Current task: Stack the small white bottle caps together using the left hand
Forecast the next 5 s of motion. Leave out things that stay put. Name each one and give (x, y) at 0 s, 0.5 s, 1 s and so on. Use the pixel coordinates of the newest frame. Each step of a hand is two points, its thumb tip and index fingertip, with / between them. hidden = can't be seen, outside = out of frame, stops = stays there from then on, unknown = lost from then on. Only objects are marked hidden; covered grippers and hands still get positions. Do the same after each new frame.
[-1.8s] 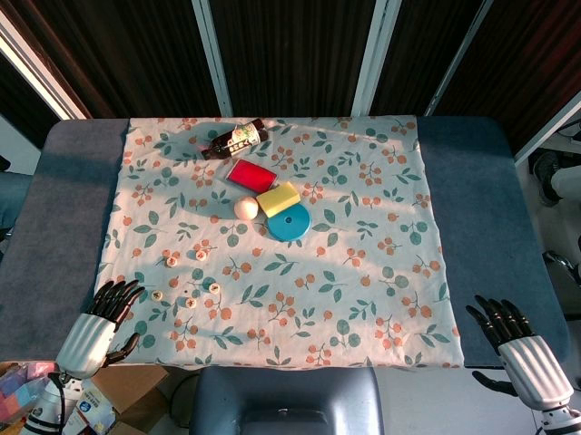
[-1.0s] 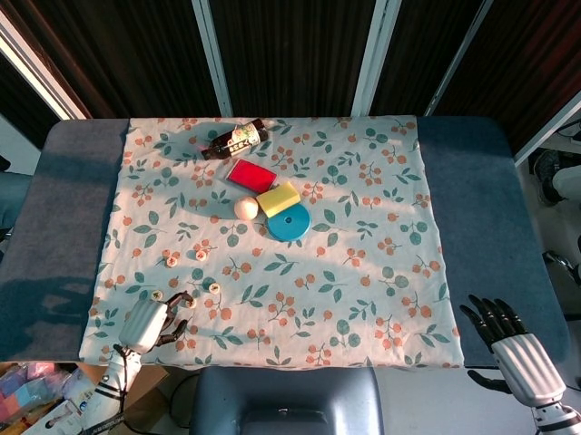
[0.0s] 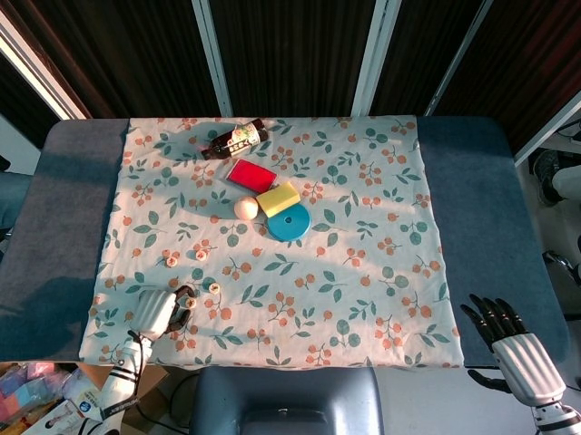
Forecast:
small white round cap with dark marking: (191, 303) (191, 302) (154, 285) (156, 295) (157, 295) (158, 295) hidden (158, 295) stops
left robot hand: (189, 311)/(193, 295) (191, 308)/(194, 295) (155, 293)/(158, 279) (156, 301)/(159, 288) (157, 302)/(160, 289) (157, 301)/(160, 286) (173, 301)/(178, 283) (202, 299)/(207, 280) (214, 296)/(219, 279) (214, 295)/(218, 280) (211, 294)/(214, 281)

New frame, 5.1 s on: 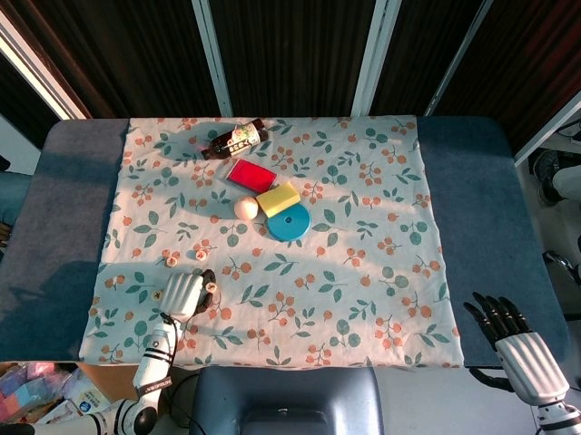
small white round cap with dark marking: (212, 287) (180, 277) (167, 285) (160, 290) (158, 292) (157, 293) (157, 294) hidden hidden (157, 294) hidden
left robot hand: (210, 294)/(213, 281) (180, 284)/(182, 270) (167, 292)/(171, 278) (160, 297)/(163, 283) (158, 298)/(161, 285) (157, 300)/(160, 287) (157, 300)/(161, 283) (165, 301)/(172, 288) (165, 304)/(171, 293) (161, 306)/(167, 297) (158, 306)/(164, 297)

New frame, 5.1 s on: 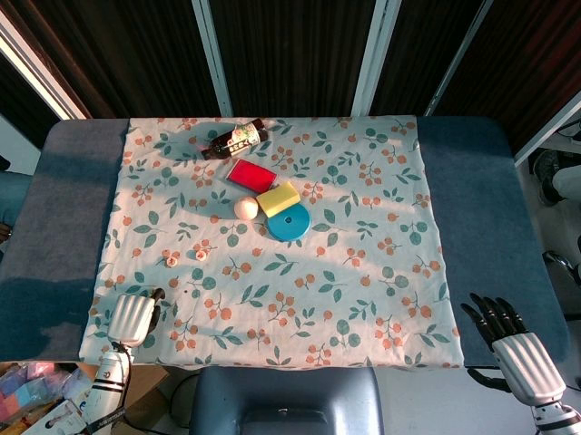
small white round cap with red marking: (172, 261) (172, 261) hidden hidden (172, 261) (172, 261) (172, 261) (175, 261) (161, 278) (154, 288) (153, 291)
left robot hand: (158, 306)/(163, 297) (180, 289)/(185, 275) (185, 256)/(188, 241) (176, 261)/(179, 246) (168, 267)/(171, 252) (171, 268)/(174, 254) (171, 267)/(174, 255) (174, 267)/(177, 255) (160, 285)/(163, 271) (152, 295)/(156, 281) (152, 297)/(156, 284)

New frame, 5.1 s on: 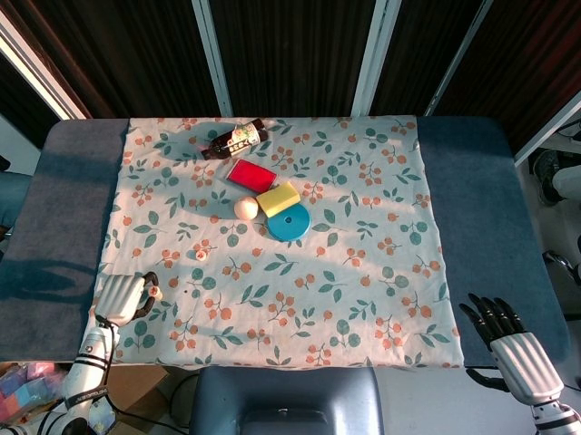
small white round cap with red marking: (201, 256) (201, 256) (201, 256) (201, 256) (201, 256) (201, 256) (201, 256) (201, 256) (203, 256) (186, 280) (166, 285)
left robot hand: (152, 297)/(156, 285) (152, 298)/(156, 285) (153, 298)/(159, 280) (174, 278)/(180, 256) (191, 263)/(196, 237) (196, 264)/(201, 240) (198, 265)/(202, 247) (199, 263)/(202, 249) (202, 263)/(204, 250) (184, 287)/(188, 273) (165, 292)/(168, 278)

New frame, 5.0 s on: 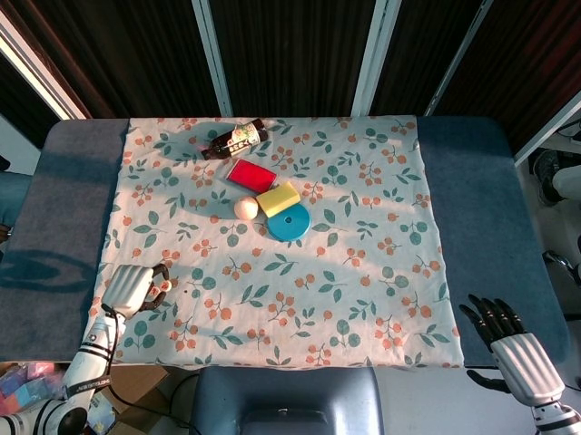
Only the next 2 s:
small white round cap with red marking: (165, 285) (154, 289) stops
left robot hand: (163, 293)/(167, 278) (153, 296)/(156, 282) (151, 296)/(154, 282) (150, 296)/(154, 281) (150, 296)/(156, 275)

